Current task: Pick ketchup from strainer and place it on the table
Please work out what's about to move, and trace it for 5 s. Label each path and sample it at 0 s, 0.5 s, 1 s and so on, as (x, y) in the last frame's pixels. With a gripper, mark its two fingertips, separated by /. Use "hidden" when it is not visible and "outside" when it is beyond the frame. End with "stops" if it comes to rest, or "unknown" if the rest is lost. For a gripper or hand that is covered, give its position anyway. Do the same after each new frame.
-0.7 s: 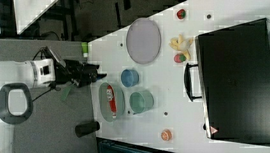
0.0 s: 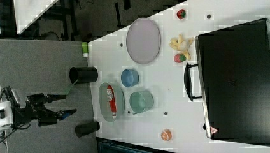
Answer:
red ketchup bottle: (112, 101) (112, 101) (112, 101) (112, 101) (112, 100) (112, 100) (111, 99) (104, 96) (89, 93) (88, 86) (108, 75)
black robot gripper: (77, 110)/(67, 97) (80, 106)/(72, 98) (84, 109)/(76, 106) (97, 109)/(90, 108) (104, 107)/(97, 107) (109, 106)/(103, 105) (114, 104)/(109, 103) (109, 102)/(103, 101) (94, 99)/(88, 100) (93, 92)/(86, 93) (113, 82)/(106, 82)

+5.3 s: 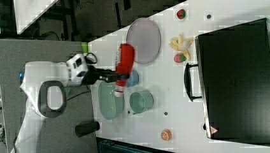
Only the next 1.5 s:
red ketchup bottle: (124, 68) (145, 73) (155, 80) (165, 87)
black robot gripper: (130, 76)/(122, 76) (149, 82)/(142, 81) (159, 88)/(152, 87) (168, 94)/(162, 92)

